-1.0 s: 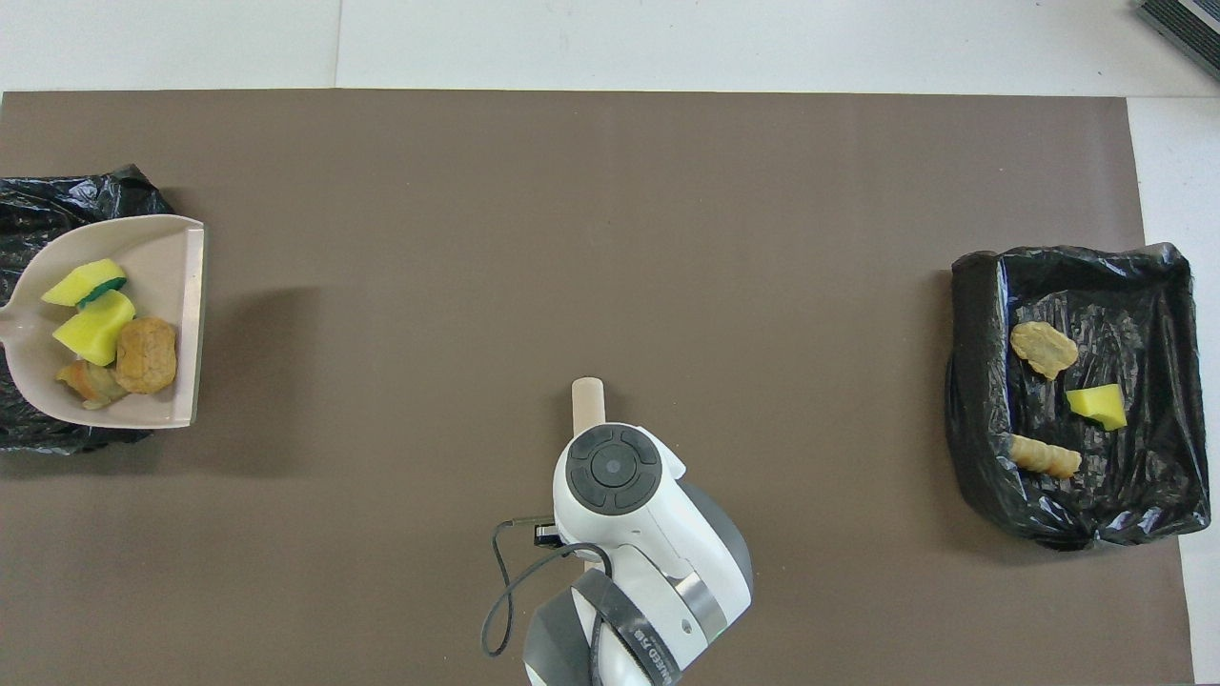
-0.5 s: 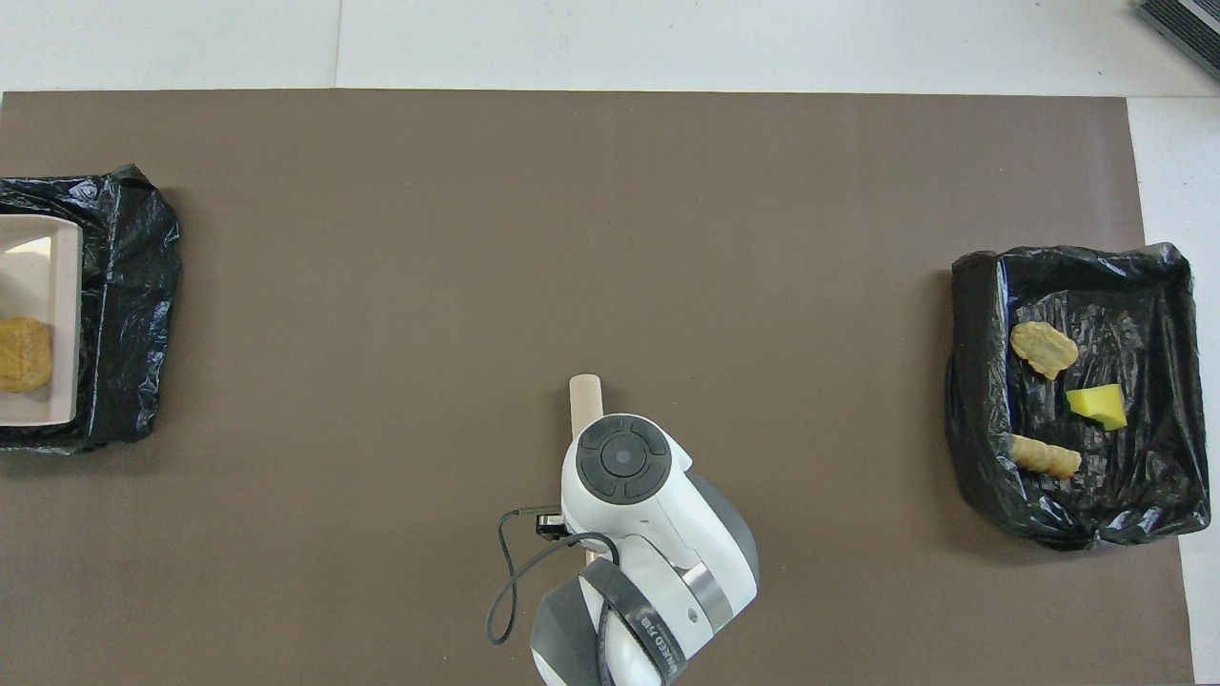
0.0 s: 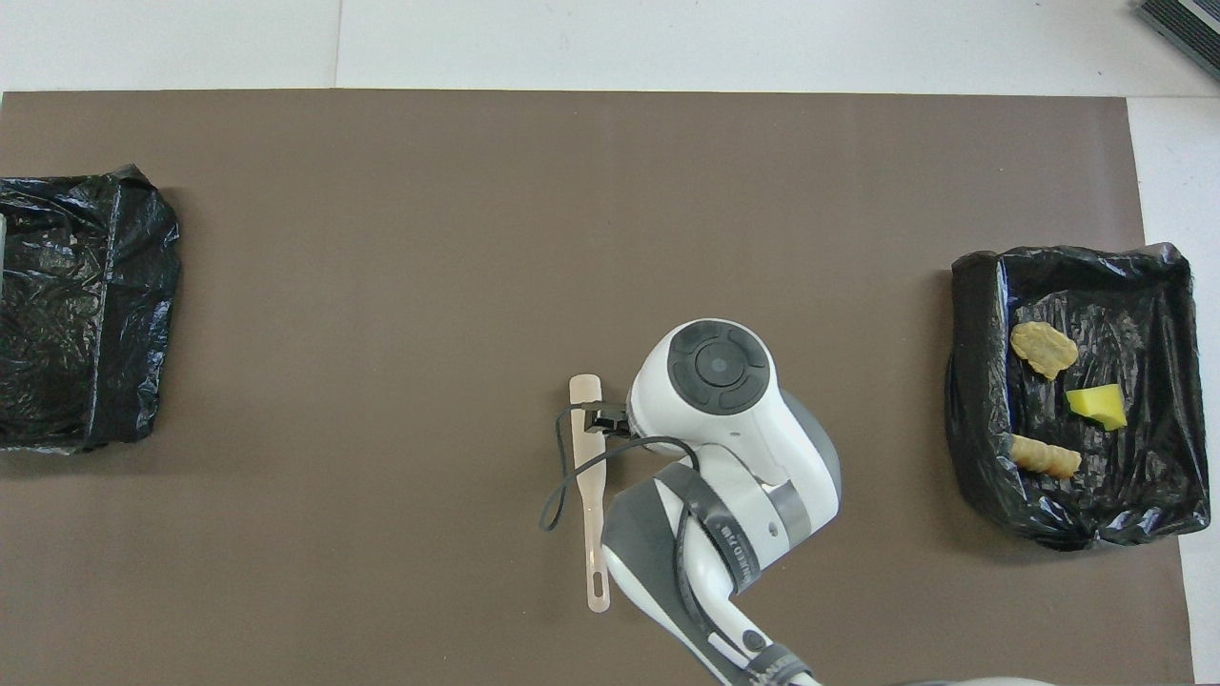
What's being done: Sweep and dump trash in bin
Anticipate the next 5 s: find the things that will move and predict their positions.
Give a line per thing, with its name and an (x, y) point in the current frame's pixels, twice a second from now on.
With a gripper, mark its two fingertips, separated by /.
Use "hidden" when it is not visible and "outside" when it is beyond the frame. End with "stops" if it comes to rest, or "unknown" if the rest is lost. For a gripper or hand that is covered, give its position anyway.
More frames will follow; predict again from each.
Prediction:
beige dustpan: hidden hidden hidden (39, 281) (192, 277) (379, 272) (492, 247) (561, 244) (597, 257) stops
robot's left gripper: outside outside outside outside (5, 299)/(3, 266) (258, 356)/(241, 333) (432, 360)/(407, 348) (534, 347)/(509, 341) (589, 358)/(559, 354) (501, 305)/(430, 289) (357, 251)/(283, 244)
robot's right gripper: (678, 441)/(605, 435) (807, 333)/(731, 317) (880, 300)/(797, 279) (997, 281)/(903, 260) outside/(1113, 322) outside/(1136, 349) outside/(1159, 348) outside/(1148, 349) outside/(1140, 354) (1212, 381)/(1101, 369) (1218, 378)/(1106, 365)

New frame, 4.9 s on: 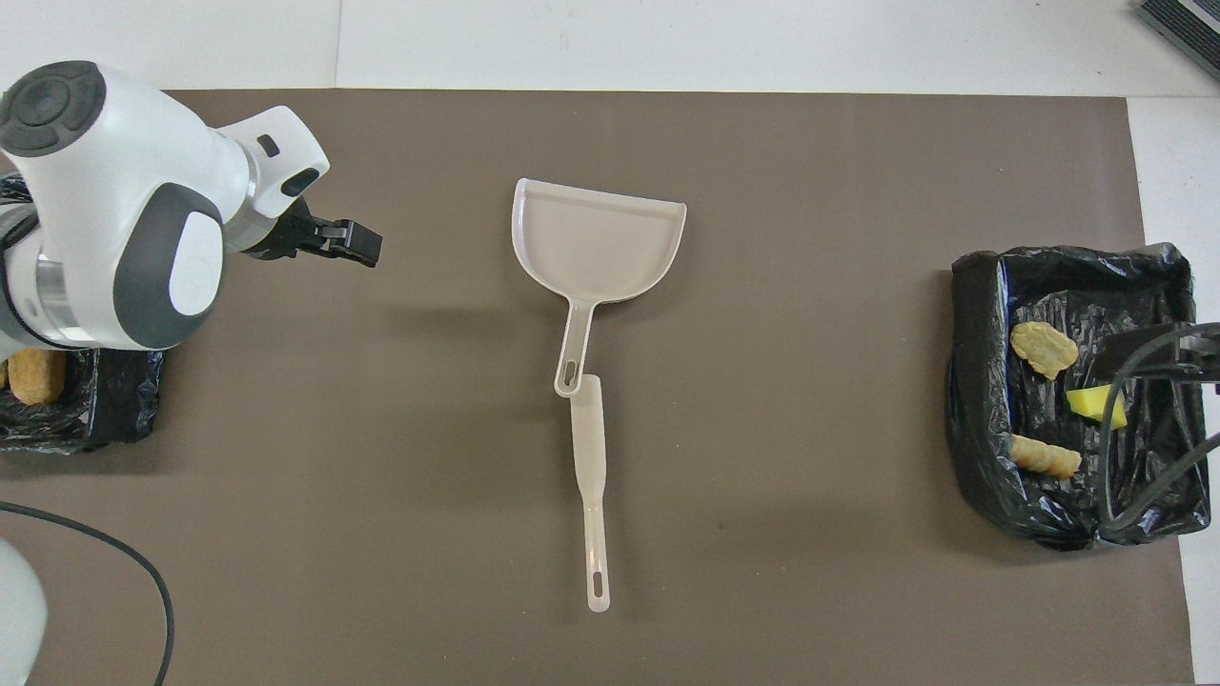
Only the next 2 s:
robot's left gripper: (370, 256)/(296, 248) (193, 250)/(100, 247) (80, 311)/outside (80, 334)/outside (84, 337)/outside

